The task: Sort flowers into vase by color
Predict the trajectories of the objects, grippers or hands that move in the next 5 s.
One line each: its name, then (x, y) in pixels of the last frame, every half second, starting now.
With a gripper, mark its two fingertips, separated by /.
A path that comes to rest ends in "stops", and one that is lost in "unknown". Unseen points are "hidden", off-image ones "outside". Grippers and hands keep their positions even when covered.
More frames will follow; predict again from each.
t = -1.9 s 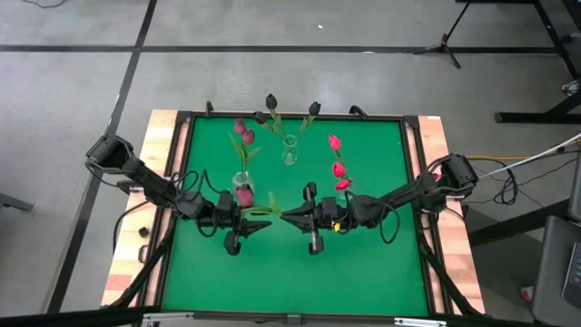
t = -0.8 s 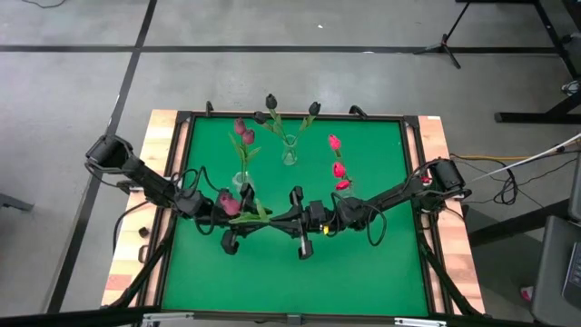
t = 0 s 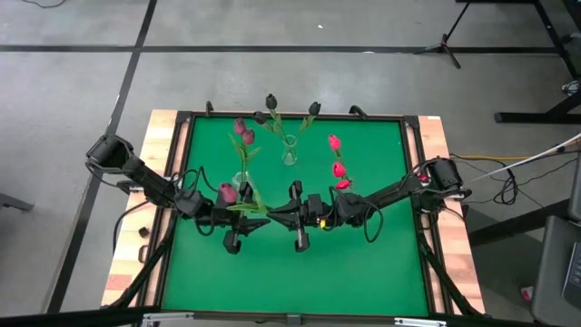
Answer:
purple tulip with green leaves: (245, 203) (244, 203) (244, 201) (244, 199) (240, 197) (218, 193) (212, 176) (205, 160) (200, 151) (201, 148) (206, 148)
bright pink tulip: (341, 175) (341, 175) (341, 175) (341, 175) (341, 175) (341, 175) (352, 183) (359, 187) stops
robot's left gripper: (271, 212)/(269, 222) (264, 208)/(263, 219) (270, 207)/(268, 216) (269, 207)/(269, 208) (264, 203)/(264, 204) (240, 200)/(240, 201) (227, 189)/(227, 189) (229, 168)/(229, 169) (217, 153)/(217, 154) (216, 157)/(217, 158) (226, 157)/(226, 158)
robot's right gripper: (267, 213)/(267, 211) (266, 211)/(266, 209) (265, 214)/(265, 212) (265, 214)/(264, 213) (264, 221)/(263, 210) (293, 209)/(293, 195) (350, 186)/(349, 172) (369, 181)/(368, 167) (384, 176)/(384, 164) (387, 174)/(387, 161) (381, 179)/(381, 167)

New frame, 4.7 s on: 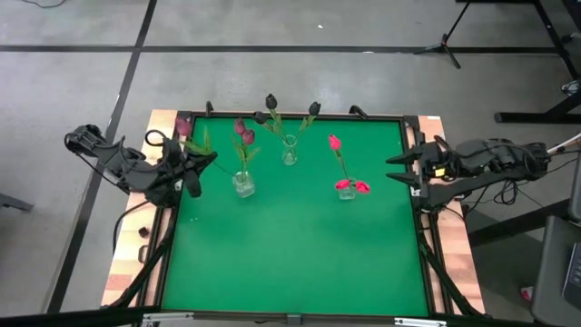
purple tulip with green leaves: (202, 147) (210, 149) (217, 152) (224, 164) (225, 163) (226, 163) (228, 158) (229, 155) (219, 156) stops
robot's left gripper: (218, 155)/(218, 156) (228, 157)/(228, 158) (230, 158)/(231, 159) (235, 168)/(236, 171) (235, 165)/(240, 173) (235, 170)/(240, 178) (235, 162)/(240, 169) (237, 168)/(242, 175) (227, 174)/(232, 180) (231, 189)/(232, 196) (212, 206)/(204, 216)
robot's right gripper: (385, 175)/(385, 163) (382, 178)/(382, 166) (385, 176)/(385, 165) (385, 177)/(385, 165) (385, 178)/(385, 166) (388, 179)/(387, 167) (388, 179)/(387, 167) (388, 180)/(387, 168) (389, 181)/(387, 170) (391, 182)/(388, 170) (417, 180)/(410, 166)

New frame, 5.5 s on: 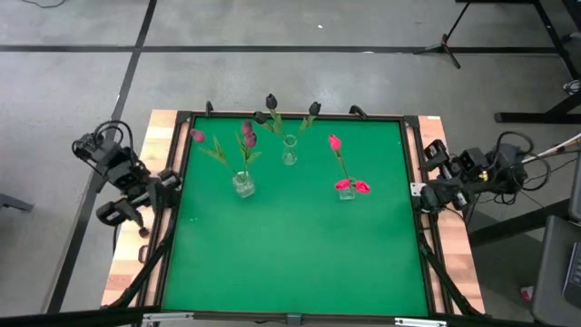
robot's left gripper: (158, 216)/(143, 226) (165, 231)/(150, 238) (171, 237)/(158, 243) (178, 243)/(165, 249) (199, 236)/(188, 244) (209, 225)/(199, 233) (214, 214)/(205, 222) (215, 213)/(206, 221) (229, 195)/(223, 204) (233, 187)/(231, 197) (232, 192)/(229, 202)
robot's right gripper: (427, 182)/(419, 170) (413, 197)/(405, 185) (404, 212)/(394, 200) (394, 216)/(386, 204) (374, 208)/(370, 197) (371, 204)/(369, 192) (366, 191)/(365, 180) stops

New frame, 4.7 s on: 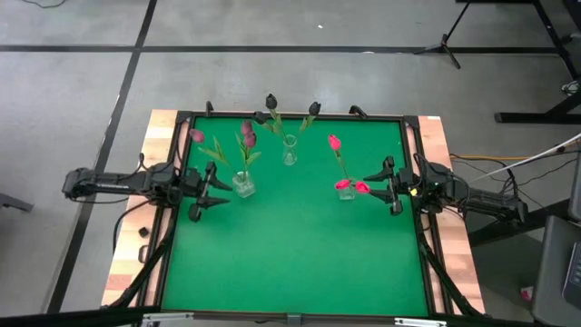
robot's left gripper: (233, 192)/(229, 202) (232, 191)/(229, 201) (232, 191)/(229, 201) (227, 179)/(225, 189) (227, 185)/(223, 195) stops

